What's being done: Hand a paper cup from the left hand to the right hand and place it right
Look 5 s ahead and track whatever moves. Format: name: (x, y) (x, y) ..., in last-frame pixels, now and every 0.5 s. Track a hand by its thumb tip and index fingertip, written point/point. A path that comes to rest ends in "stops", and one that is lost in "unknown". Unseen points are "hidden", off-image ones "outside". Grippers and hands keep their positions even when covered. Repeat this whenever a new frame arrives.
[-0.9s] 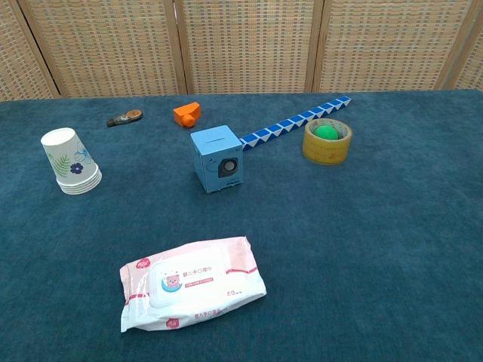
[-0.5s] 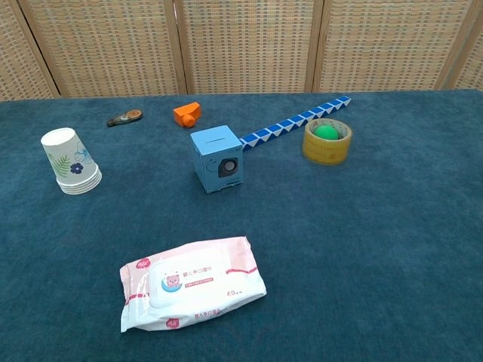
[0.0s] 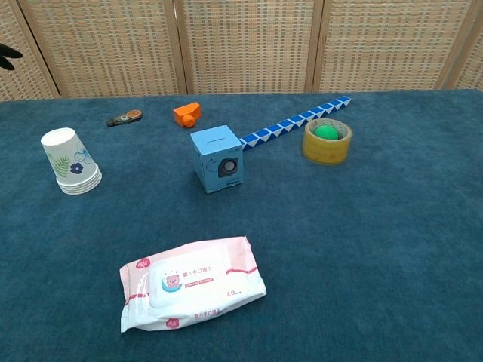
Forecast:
white floral paper cup: (70, 158) (70, 158) (73, 155) (68, 129) (77, 99) (164, 96) (247, 97) (287, 93) (304, 93) (307, 90) (308, 87)
stack of white floral paper cups: (72, 164) (72, 164) (75, 160) (71, 135) (85, 105) (177, 99) (260, 98) (301, 94) (320, 94) (322, 88) (323, 83)
left robot hand: (0, 113)/(23, 56) (45, 160)/(86, 114) (57, 159)/(82, 127) (55, 136)/(71, 103) (63, 107)/(74, 72) (151, 99)/(147, 74) (235, 96)/(224, 78) (276, 91)/(264, 77) (296, 92)/(282, 80) (298, 95)/(284, 83) (298, 96)/(284, 84)
right robot hand: outside outside outside outside outside outside outside (377, 80)/(352, 32) (361, 87)/(336, 46) (347, 81)/(328, 59) (346, 75)/(332, 62)

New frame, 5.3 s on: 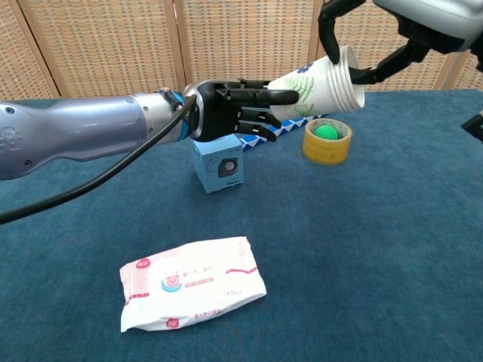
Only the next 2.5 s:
white floral paper cup: (309, 87) (273, 75) (150, 64) (47, 99) (66, 157) (64, 163)
stack of white floral paper cups: (324, 83) (356, 76) (424, 128) (413, 171) (428, 201) (430, 225)
left robot hand: (299, 97)/(285, 84) (261, 82)/(246, 72) (138, 68)/(136, 39) (34, 106)/(48, 74) (20, 144)/(51, 71) outside
right robot hand: (346, 75)/(335, 63) (392, 57)/(388, 46) (462, 114)/(454, 106) (441, 159)/(434, 152) (439, 176)/(383, 92) outside

